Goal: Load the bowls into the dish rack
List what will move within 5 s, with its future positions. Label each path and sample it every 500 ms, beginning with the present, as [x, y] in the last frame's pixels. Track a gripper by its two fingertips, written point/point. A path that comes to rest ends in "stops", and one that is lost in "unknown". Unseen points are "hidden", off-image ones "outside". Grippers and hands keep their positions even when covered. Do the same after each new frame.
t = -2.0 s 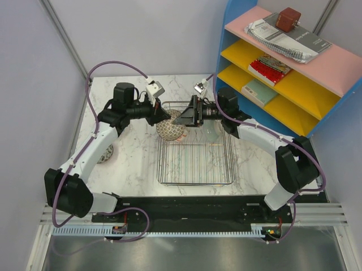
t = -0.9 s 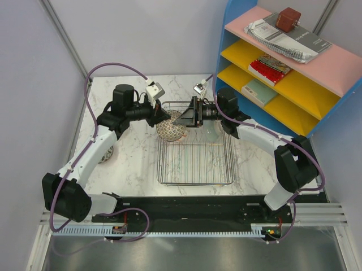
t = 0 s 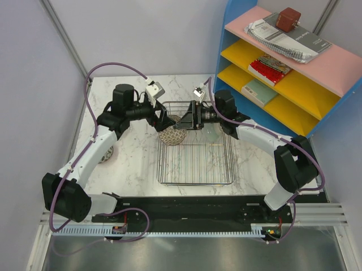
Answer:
brown lattice-patterned bowl: [173, 130] [185, 130] [194, 136] [204, 145] hidden hidden hidden hidden hidden hidden hidden
robot's left gripper: [166, 108]/[176, 122] [147, 98]/[162, 109] [128, 109]/[145, 117] [116, 122]/[134, 129] [115, 123]/[134, 129] stops
robot's right gripper: [174, 127]/[179, 128] [185, 128]/[195, 126] [192, 135]/[203, 127] [200, 150]/[209, 138] [207, 152]/[215, 138] [209, 154]/[216, 139] [210, 156]/[215, 142] [208, 156]/[212, 141] [208, 156]/[212, 142] [209, 164]/[212, 145] [208, 166]/[211, 147]

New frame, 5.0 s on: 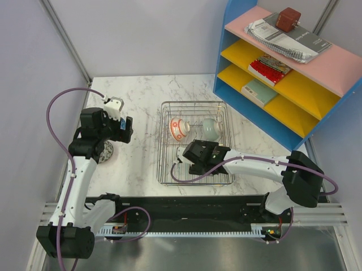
robot's right gripper: [209, 166]/[211, 146] [207, 167]/[210, 148] [207, 168]/[210, 148] [207, 168]/[209, 148] [201, 170]/[203, 151] [192, 172]/[193, 152] [197, 173]/[199, 153] [202, 168]/[205, 148] [193, 152]/[199, 134] [199, 146]/[206, 129] [205, 145]/[212, 129]

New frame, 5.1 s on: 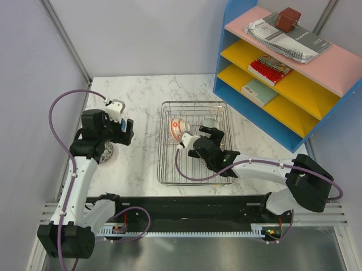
bowl with blue inside and red-patterned outside: [114, 126] [114, 126] [114, 126] [114, 126] [114, 126] [116, 125] [120, 122] [131, 122] [155, 122] [164, 127] [168, 130]
robot's left gripper: [114, 127]/[133, 133] [111, 125]/[130, 131] [105, 124]/[123, 128] [99, 119]/[117, 123] [97, 122]/[114, 125] [105, 126]/[111, 127] [110, 119]/[110, 119] [115, 108]/[115, 108] [152, 109]/[152, 109] [160, 116]/[160, 116] [166, 119]/[166, 119]
robot's right gripper: [206, 144]/[214, 128] [201, 144]/[210, 125] [214, 160]/[219, 140] [215, 155]/[221, 137] [215, 154]/[222, 136] [212, 151]/[220, 132] [212, 150]/[220, 130] [197, 131]/[209, 111] [181, 120]/[194, 105] [181, 122]/[186, 120] [181, 125]/[183, 124]

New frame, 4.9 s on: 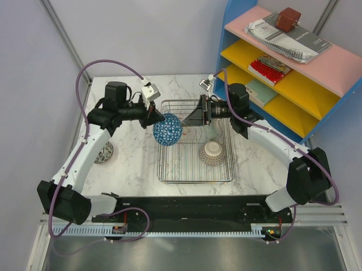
bowl with blue inside and red-patterned outside: [167, 129] [170, 131] [170, 130] [171, 129] [173, 130] [173, 131] [175, 133] [177, 135] [185, 141] [190, 144] hidden
robot's left gripper: [165, 118]/[165, 118] [168, 120]/[168, 120] [166, 117]/[166, 117] [169, 117]/[169, 117] [170, 117]/[170, 117] [170, 118]/[170, 118] [169, 112]/[173, 120] [159, 102]/[171, 118] [124, 108]/[142, 118] [111, 127]/[128, 132] [112, 128]/[129, 133]
robot's right gripper: [181, 124]/[183, 123] [181, 125]/[184, 123] [179, 126]/[182, 125] [176, 128]/[179, 128] [177, 128]/[178, 128] [177, 128]/[178, 129] [177, 129]/[180, 129] [179, 133]/[185, 132] [184, 140]/[193, 133] [189, 148]/[197, 135] [186, 156]/[191, 140]

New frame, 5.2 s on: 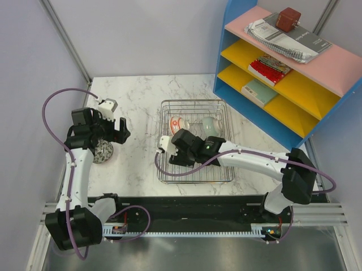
bowl with blue inside and red-patterned outside: hidden hidden [181, 157] [181, 158] hidden hidden [183, 158] [181, 158] [177, 156] [174, 154] [175, 154]
robot's left gripper: [112, 128]/[129, 133] [112, 128]/[130, 133] [112, 128]/[129, 133] [112, 128]/[129, 133] [112, 128]/[129, 133] [112, 128]/[129, 133] [111, 128]/[129, 133] [105, 128]/[123, 131] [97, 129]/[117, 130] [92, 131]/[112, 131] [83, 135]/[103, 133]
robot's right gripper: [185, 159]/[188, 143] [182, 162]/[182, 147] [180, 162]/[179, 147] [179, 165]/[178, 147] [177, 167]/[177, 147] [177, 167]/[178, 147] [180, 157]/[183, 137] [190, 155]/[194, 136] [188, 157]/[191, 138] [188, 151]/[192, 132] [185, 144]/[191, 125]

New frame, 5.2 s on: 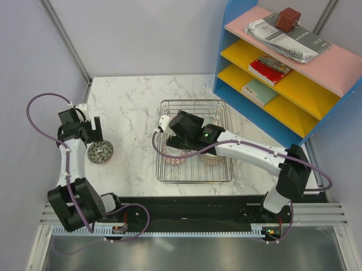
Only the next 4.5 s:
dark floral-patterned bowl: [101, 152] [101, 152] [105, 148] [114, 139] [136, 126] [163, 127] [177, 133] stops
robot's left gripper: [79, 139]/[99, 136] [86, 146]/[103, 143] [96, 150]/[99, 149] [101, 144]/[101, 144] [127, 119]/[127, 119] [162, 116]/[162, 116] [176, 123]/[176, 123] stops
robot's right gripper: [185, 139]/[193, 120] [189, 138]/[198, 119] [190, 138]/[198, 119] [190, 138]/[199, 118] [184, 130]/[197, 114] [183, 130]/[191, 124] [184, 131]/[189, 127] [184, 135]/[186, 134] [182, 137]/[183, 137] [182, 136]/[182, 137]

